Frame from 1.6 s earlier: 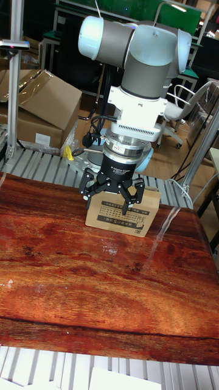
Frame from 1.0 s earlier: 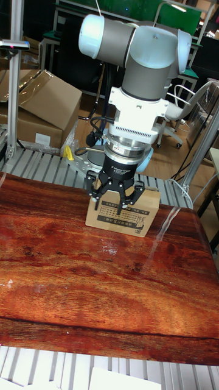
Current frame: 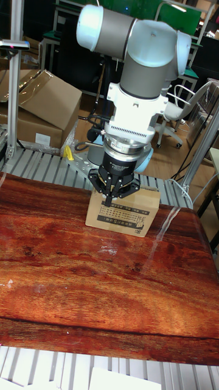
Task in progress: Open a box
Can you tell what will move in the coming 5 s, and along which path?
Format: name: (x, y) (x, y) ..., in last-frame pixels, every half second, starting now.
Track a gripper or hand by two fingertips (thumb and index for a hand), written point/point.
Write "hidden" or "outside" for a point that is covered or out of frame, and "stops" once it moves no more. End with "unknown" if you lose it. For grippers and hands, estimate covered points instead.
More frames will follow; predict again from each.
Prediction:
small printed cardboard box: (122, 207) (122, 207) (122, 207) (122, 207) (122, 207) (122, 207) (122, 207) (122, 207) (122, 207) (121, 208) (117, 210)
black two-finger gripper: (107, 206)/(109, 207) (105, 204)/(107, 204) (103, 202)/(106, 202) (100, 202)/(102, 203) (101, 202)/(104, 202) (113, 193)/(115, 193) (110, 195)/(112, 194) (115, 190)/(117, 189) (123, 182)/(125, 182) (129, 177)/(131, 177) (126, 181)/(128, 180)
human hand: outside outside outside outside outside outside outside outside outside (157, 221)/(152, 212) (167, 236)/(161, 228)

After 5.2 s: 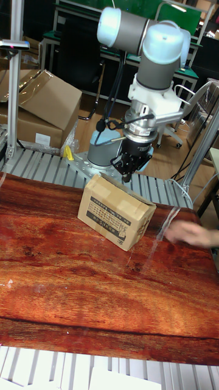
black two-finger gripper: (126, 182)/(128, 182) (125, 187)/(127, 186) (125, 192)/(127, 191) (119, 196)/(121, 196) (114, 201)/(116, 200) (111, 204)/(114, 204) (109, 208)/(111, 208) (108, 209)/(110, 208) (112, 204)/(114, 204) (115, 200)/(117, 199) (119, 196)/(122, 195)

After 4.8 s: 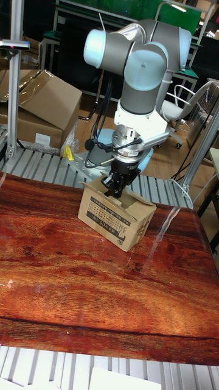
small printed cardboard box: (116, 211) (117, 210) (118, 208) (118, 208) (118, 209) (118, 210) (118, 210) (119, 209) stops
black two-finger gripper: (116, 198)/(118, 197) (125, 192)/(127, 192) (133, 187)/(135, 186) (138, 187)/(140, 186) (140, 193)/(143, 192) (142, 196)/(144, 195) (140, 196)/(142, 195) (126, 193)/(128, 192) (117, 193)/(119, 192) (105, 195)/(107, 195) (105, 196)/(107, 196)

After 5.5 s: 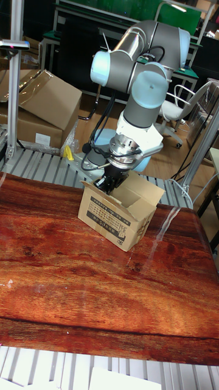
small printed cardboard box: (119, 208) (119, 208) (119, 208) (119, 208) (119, 208) (119, 208) (119, 208) (119, 208) (118, 208) (117, 207) (113, 204)
black two-finger gripper: (104, 197)/(106, 197) (102, 193)/(104, 192) (100, 188)/(102, 188) (100, 184)/(102, 184) (101, 180)/(103, 180) (105, 185)/(107, 184) (108, 189)/(111, 188) (108, 193)/(111, 192) (108, 197)/(111, 196) (107, 196)/(109, 196) (103, 191)/(105, 191)

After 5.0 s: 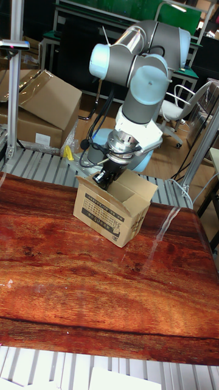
black two-finger gripper: (103, 191)/(105, 191) (101, 186)/(103, 186) (99, 181)/(101, 180) (96, 175)/(98, 175) (91, 177)/(93, 177) (86, 180)/(88, 180) (81, 183)/(83, 182) (89, 185)/(91, 184) (96, 187)/(98, 186) (104, 190)/(106, 190) (119, 201)/(121, 201)

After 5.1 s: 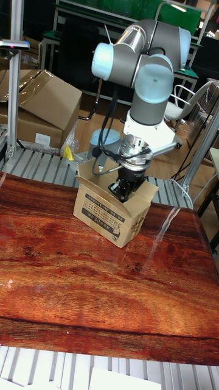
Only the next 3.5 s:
black two-finger gripper: (122, 204)/(124, 203) (127, 202)/(130, 202) (135, 200)/(137, 199) (142, 198)/(144, 197) (147, 208)/(149, 207) (154, 220)/(156, 220) (150, 222)/(152, 221) (142, 206)/(145, 206)
human hand: outside outside outside (196, 241)/(182, 233) (177, 241)/(164, 232) (154, 241)/(142, 230) (154, 241)/(142, 231) (157, 242)/(145, 235)

